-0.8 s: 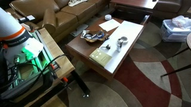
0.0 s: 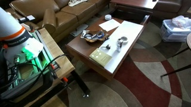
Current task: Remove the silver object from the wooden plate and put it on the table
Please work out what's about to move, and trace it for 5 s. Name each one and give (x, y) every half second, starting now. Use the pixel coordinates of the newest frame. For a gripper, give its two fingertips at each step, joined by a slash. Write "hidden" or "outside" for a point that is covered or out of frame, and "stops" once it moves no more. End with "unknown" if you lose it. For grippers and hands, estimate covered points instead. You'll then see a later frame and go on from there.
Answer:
gripper: outside outside (80, 9)/(74, 6) (80, 12)/(74, 8) (83, 23)/(78, 18) (86, 25)/(81, 21) (89, 28)/(85, 24) (93, 36)/(89, 32) (95, 37)/(91, 34) stops

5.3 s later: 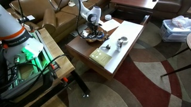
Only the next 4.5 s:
small silver cylindrical object: (95, 36) (95, 36) (96, 35) (100, 32) (96, 42) (93, 44) (94, 45) (96, 45) stops
gripper: (96, 37)/(93, 34) (96, 38)/(94, 36) (95, 35)/(94, 34) (101, 33)/(100, 32) (96, 44)/(96, 42) (94, 46)/(94, 44) (95, 47)/(96, 45) (97, 47)/(97, 46) (97, 49)/(97, 45) (98, 43)/(98, 38)

